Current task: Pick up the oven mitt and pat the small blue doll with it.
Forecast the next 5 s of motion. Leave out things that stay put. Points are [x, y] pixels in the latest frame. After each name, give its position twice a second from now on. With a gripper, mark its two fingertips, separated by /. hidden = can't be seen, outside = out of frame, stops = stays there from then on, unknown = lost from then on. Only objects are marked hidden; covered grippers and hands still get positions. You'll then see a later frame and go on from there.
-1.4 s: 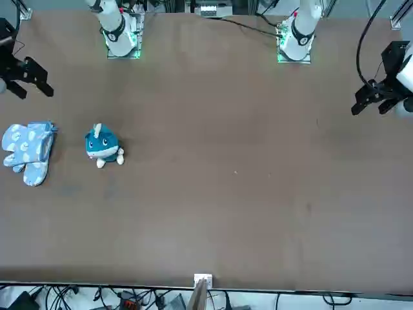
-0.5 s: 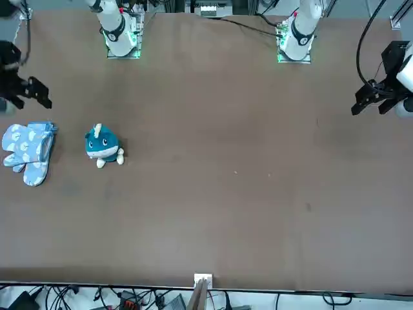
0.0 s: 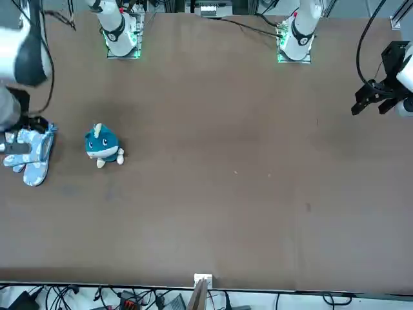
blue oven mitt with white pattern: [26, 145] [26, 145] [26, 145] [26, 145] [26, 145] [26, 145] [28, 141] [30, 137] [35, 136] [52, 143] [69, 150]
left gripper: [45, 131]/[17, 132] [47, 133]/[24, 138] [48, 136]/[31, 143] [46, 138]/[36, 149] [41, 141]/[38, 146] [40, 143]/[39, 145] [37, 138]/[35, 141] [34, 134]/[32, 137] [36, 132]/[34, 135] [51, 138]/[49, 141] [66, 143]/[65, 147]

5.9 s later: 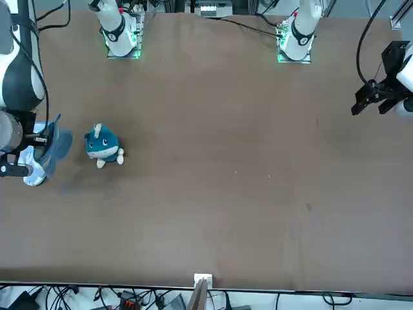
blue oven mitt with white pattern: [54, 146] [70, 145] [74, 153] [57, 161] [61, 142] [68, 150] [65, 154] [30, 145] hidden hidden [8, 143]
left gripper: [50, 139]/[48, 143] [68, 139]/[66, 143] [73, 146]/[71, 150] [54, 151]/[52, 155] [60, 139]/[58, 143] [68, 147]/[66, 151] [66, 151]/[63, 154] [30, 143]/[28, 147] outside outside [19, 138]/[17, 141]

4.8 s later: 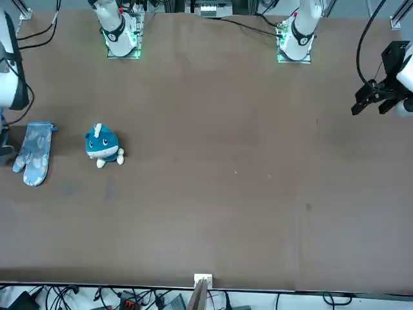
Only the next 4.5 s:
blue oven mitt with white pattern: [1, 136] [15, 145] [24, 147] stops
left gripper: outside [27, 139]/[26, 143] [40, 143]/[34, 146] [47, 145]/[33, 148] [55, 147]/[32, 150] [54, 143]/[29, 145] [53, 139]/[27, 140] [52, 130]/[25, 130] [51, 115]/[24, 115] [49, 100]/[23, 101]

